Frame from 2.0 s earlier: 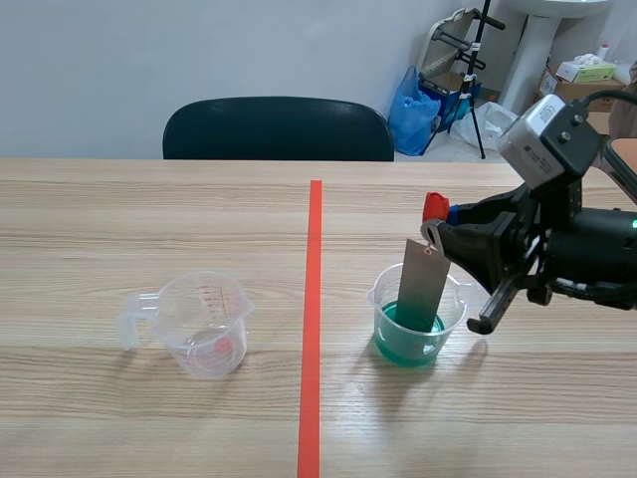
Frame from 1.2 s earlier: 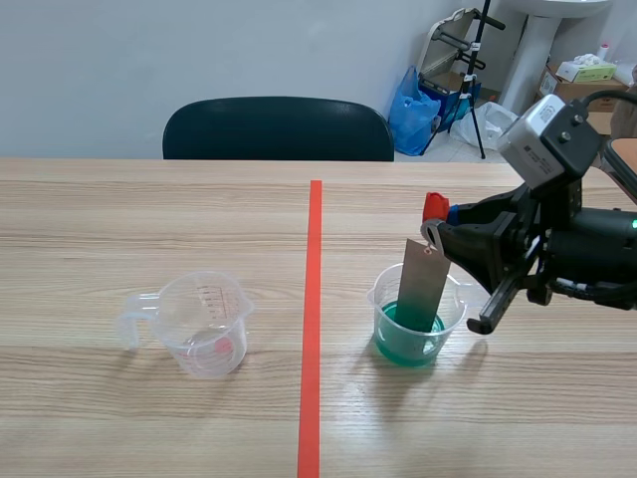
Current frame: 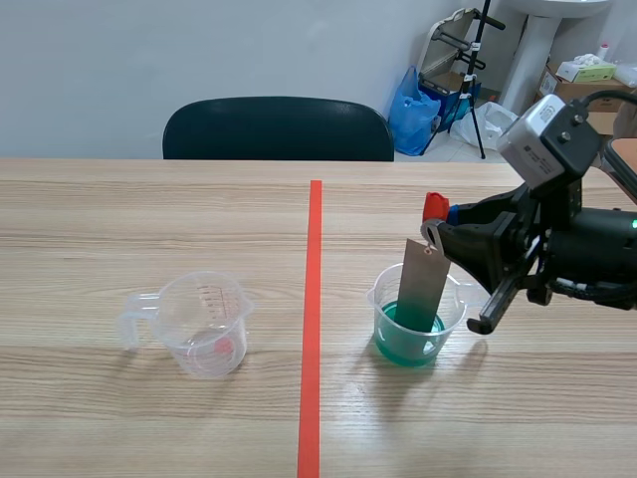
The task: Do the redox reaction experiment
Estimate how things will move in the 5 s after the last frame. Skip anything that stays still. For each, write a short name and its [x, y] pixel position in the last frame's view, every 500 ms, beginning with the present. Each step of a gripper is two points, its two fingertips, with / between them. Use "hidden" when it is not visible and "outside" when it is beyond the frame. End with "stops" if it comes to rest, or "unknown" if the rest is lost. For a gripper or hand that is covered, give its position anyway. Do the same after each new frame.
metal plate with red tab: [422, 272] [422, 272] [422, 272] [422, 272] [422, 272] [426, 260] [436, 234] [450, 213] [453, 205] [457, 197] [458, 194]
robot's right gripper: [433, 223]/[435, 222] [433, 223]/[435, 222] [433, 223]/[435, 222] [433, 223]/[435, 222] [433, 223]/[435, 222] [434, 213]/[436, 212] [457, 163]/[459, 161] [471, 140]/[472, 139] [466, 126]/[467, 125] [474, 109]/[475, 108] [475, 114]/[476, 113]

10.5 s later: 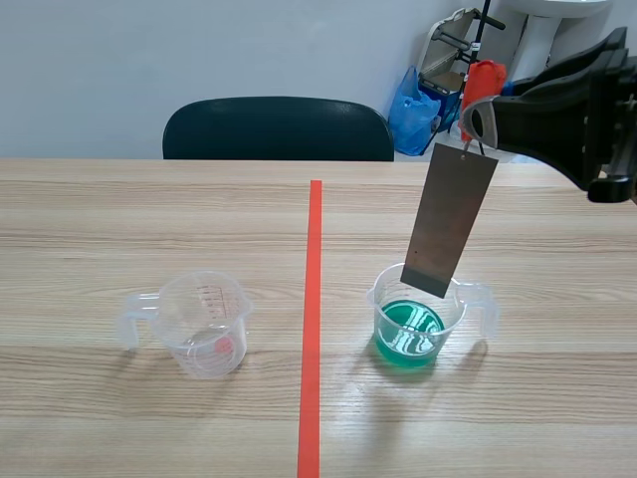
robot's left gripper: outside outside [230, 252]/[230, 252] [333, 249]/[333, 249] [341, 244]/[341, 244] [343, 246]/[343, 246] [341, 247]/[341, 247] [63, 255]/[63, 255] outside outside outside

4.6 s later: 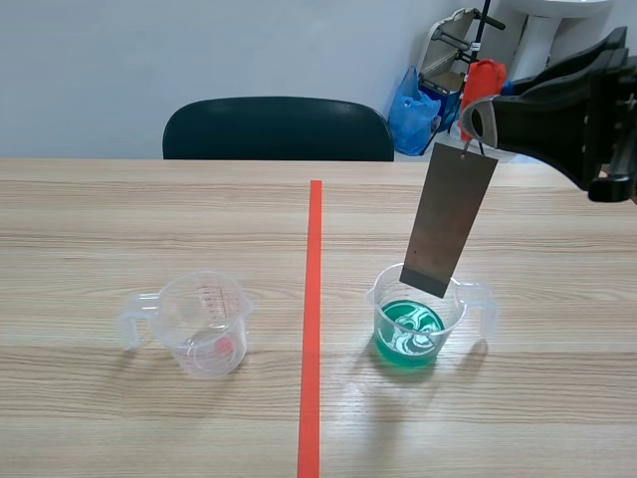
metal plate with red tab: [456, 193] [456, 193] [456, 193] [456, 193] [456, 193] [456, 193] [456, 193] [456, 193] [456, 193] [456, 193] [434, 182]
robot's right gripper: [476, 111]/[477, 110] [476, 111]/[477, 110] [476, 111]/[477, 110] [476, 111]/[477, 110] [476, 111]/[477, 110] [476, 111]/[477, 110] [476, 111]/[477, 110] [476, 111]/[477, 110] [476, 111]/[477, 110] [476, 111]/[477, 110] [473, 94]/[475, 92]

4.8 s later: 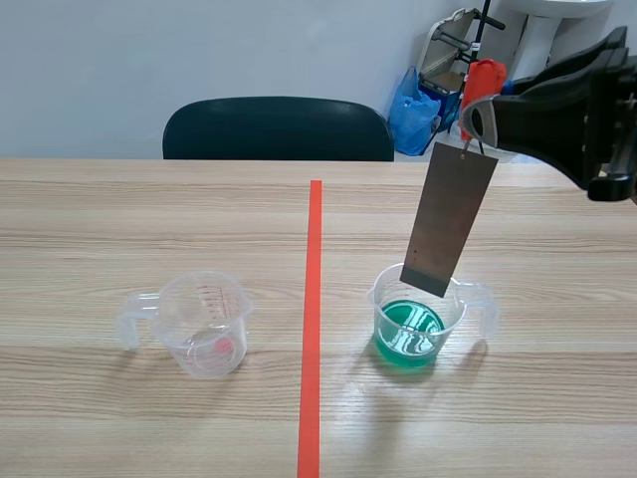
metal plate with red tab: [456, 193] [401, 166] [286, 160] [170, 167] [165, 196] [166, 200] [167, 199] [167, 197] [165, 194] stops
robot's right gripper: [476, 111]/[477, 110] [418, 80]/[420, 79] [286, 74]/[288, 73] [144, 82]/[147, 80] [142, 115]/[144, 113] [143, 116]/[145, 115] [143, 116]/[145, 115] [143, 116]/[145, 115] [143, 116]/[145, 114] [140, 109]/[142, 108] [140, 109]/[142, 108]

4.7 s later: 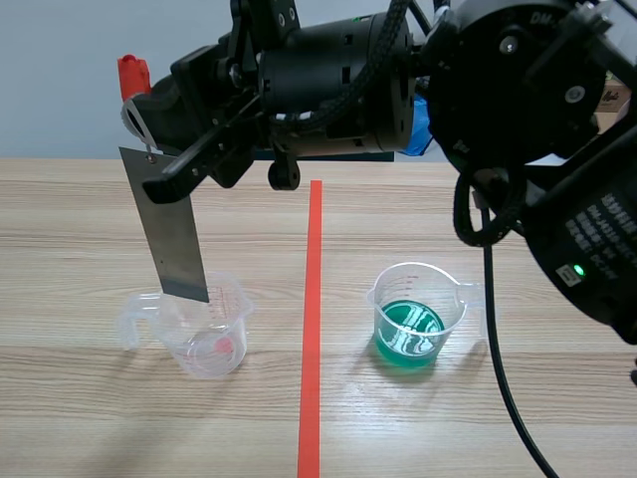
metal plate with red tab: [165, 192] [165, 192] [165, 192] [165, 190] [178, 207] [196, 240] [195, 253] [192, 266] [197, 270] [191, 287] [184, 308]
robot's right gripper: [140, 109]/[142, 108] [140, 109]/[142, 108] [140, 109]/[142, 108] [140, 108]/[142, 107] [165, 125]/[167, 124] [182, 189]/[184, 188] [170, 200]/[172, 199] [169, 213]/[170, 211] [176, 219]/[177, 217] [175, 222]/[177, 220] [138, 291]/[187, 198]

